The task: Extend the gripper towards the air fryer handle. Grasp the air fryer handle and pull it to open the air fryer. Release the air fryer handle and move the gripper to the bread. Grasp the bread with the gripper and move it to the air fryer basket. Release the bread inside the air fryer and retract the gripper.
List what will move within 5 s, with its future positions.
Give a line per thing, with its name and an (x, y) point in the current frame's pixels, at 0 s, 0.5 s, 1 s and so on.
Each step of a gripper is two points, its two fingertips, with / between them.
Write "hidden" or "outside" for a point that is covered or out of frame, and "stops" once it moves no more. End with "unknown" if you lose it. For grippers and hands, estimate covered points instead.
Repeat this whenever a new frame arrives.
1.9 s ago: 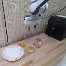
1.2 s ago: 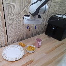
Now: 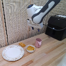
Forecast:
gripper: (39, 30)/(34, 29) (41, 30)/(37, 28) (45, 28)/(41, 27) (49, 28)/(44, 27) (52, 29)/(47, 27) (53, 29)/(49, 28) (56, 31)/(52, 29) (56, 32)/(51, 30) (54, 32)/(52, 31) (54, 32)/(52, 31) (54, 32)/(51, 32)

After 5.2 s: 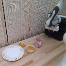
black air fryer basket: (56, 31) (55, 32) (55, 32) (54, 32) (53, 32) (53, 33) (53, 33) (52, 34) (52, 34) stops
gripper: (53, 33)/(51, 32) (52, 33)/(49, 33) (51, 34)/(49, 33) (51, 34)/(49, 33) (49, 33)/(47, 33) (49, 35)/(47, 34) (48, 35)/(46, 35) (48, 35)/(46, 35) (50, 32)/(46, 31) (48, 27)/(42, 27) (44, 29)/(39, 29)

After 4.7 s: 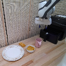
golden bread piece: (22, 45) (22, 45) (22, 45) (22, 45) (22, 45) (22, 45) (22, 45) (22, 45) (22, 45) (22, 45) (20, 41)
gripper: (46, 28)/(40, 27) (43, 29)/(37, 29) (39, 30)/(33, 30) (34, 33)/(29, 34) (28, 37)/(22, 38) (27, 40)/(22, 42) (25, 42)/(21, 44) (23, 42)/(18, 45) (21, 43)/(18, 45) (21, 44)/(18, 45) (19, 39)/(16, 40)

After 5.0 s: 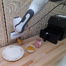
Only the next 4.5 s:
golden bread piece: (20, 41) (21, 34) (23, 28) (28, 23) (33, 21) (40, 19) (46, 20) (51, 21) (54, 24) (52, 27)
gripper: (19, 39)/(16, 40) (20, 31)/(16, 32) (24, 26)/(20, 26) (29, 22)/(25, 22) (35, 19)/(31, 19) (41, 18)/(38, 18) (48, 19)/(45, 19) (53, 20)/(50, 20) (58, 23)/(54, 23) (55, 27)/(51, 26)

